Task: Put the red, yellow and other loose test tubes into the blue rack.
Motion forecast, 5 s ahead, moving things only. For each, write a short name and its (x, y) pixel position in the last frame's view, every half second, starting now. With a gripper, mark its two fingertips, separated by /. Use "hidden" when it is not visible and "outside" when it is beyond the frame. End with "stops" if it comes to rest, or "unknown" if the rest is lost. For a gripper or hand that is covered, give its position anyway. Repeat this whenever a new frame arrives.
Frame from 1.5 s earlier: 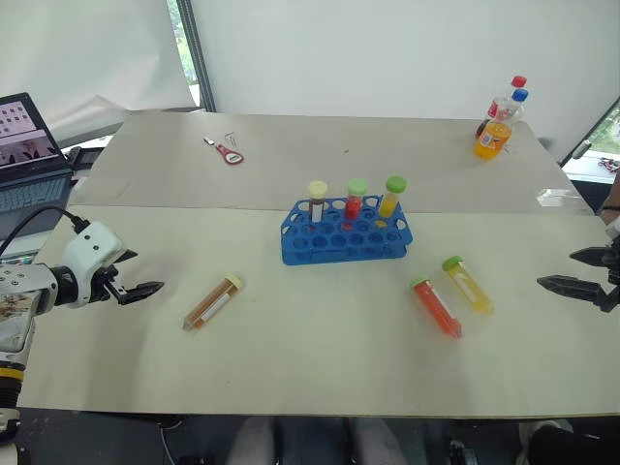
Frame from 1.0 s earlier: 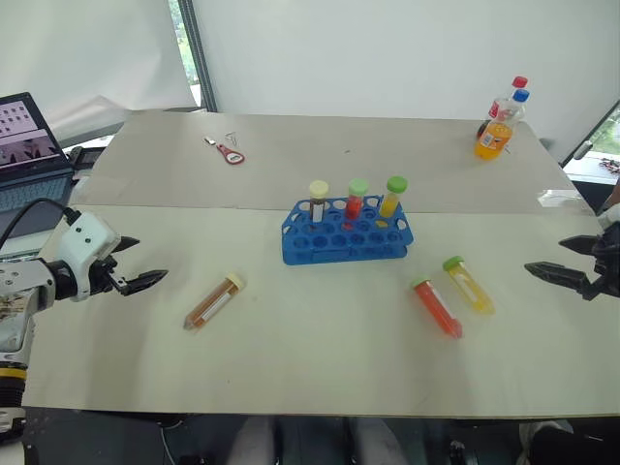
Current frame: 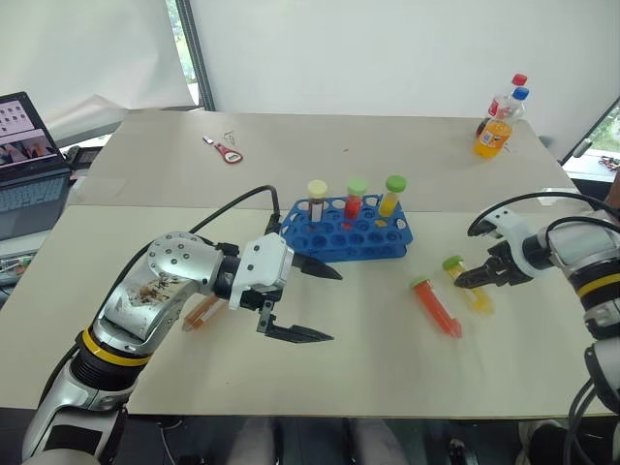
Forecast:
yellow test tube with green cap: (469, 285) (439, 242) (410, 199) (400, 204) (397, 207) (396, 223) (396, 226) stops
red test tube with green cap: (437, 307) (437, 307) (437, 307) (437, 307) (437, 307) (433, 306) (433, 307) (438, 309) (432, 302) (391, 269) (370, 212)
left gripper: (334, 338)/(343, 279) (331, 317)/(332, 262) (328, 295)/(322, 244) (327, 278)/(310, 235) (329, 276)/(310, 234) (339, 263)/(316, 225) (334, 270)/(314, 232) (324, 321)/(320, 271) (319, 333)/(318, 282) (298, 316)/(291, 266) (287, 302)/(276, 253)
right gripper: (453, 284)/(475, 273) (424, 238)/(443, 230) (394, 192)/(412, 186) (387, 196)/(410, 192) (387, 199)/(409, 198) (381, 218)/(417, 211) (403, 263)/(440, 248) (420, 300)/(449, 285) (416, 302)/(432, 290) (376, 269)/(395, 257) (356, 205)/(381, 199)

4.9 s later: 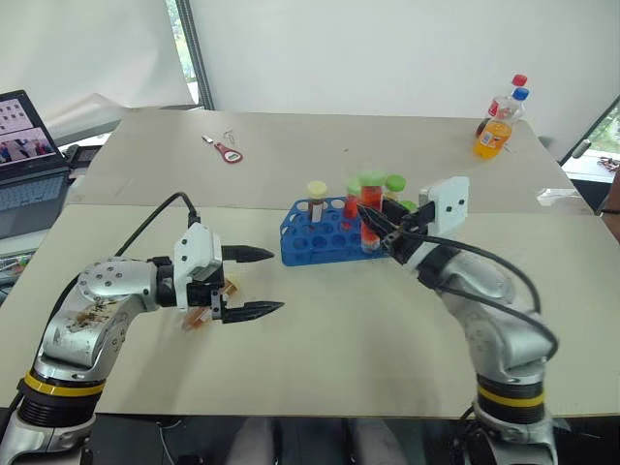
red test tube with green cap: (371, 211) (367, 214) (363, 216) (360, 230) (363, 230) (365, 231) (369, 231) stops
brown test tube with cream cap: (213, 302) (212, 303) (210, 304) (210, 304) (212, 302) (214, 301) (239, 279) (320, 212) (330, 213) (341, 213) (342, 215)
left gripper: (285, 304)/(275, 255) (294, 292)/(281, 245) (303, 280)/(286, 235) (299, 274)/(279, 234) (254, 294)/(237, 260) (233, 306)/(220, 280) (258, 279)/(249, 263) (340, 209)/(326, 190) (350, 207)/(335, 192) (359, 206)/(343, 193) (355, 215)/(338, 199)
right gripper: (356, 204)/(382, 198) (353, 208)/(379, 203) (349, 211)/(376, 209) (343, 238)/(374, 227) (346, 288)/(361, 256) (349, 317)/(353, 274) (366, 318)/(372, 277) (381, 311)/(395, 271) (384, 299)/(404, 263) (387, 287)/(412, 255) (392, 279)/(421, 247)

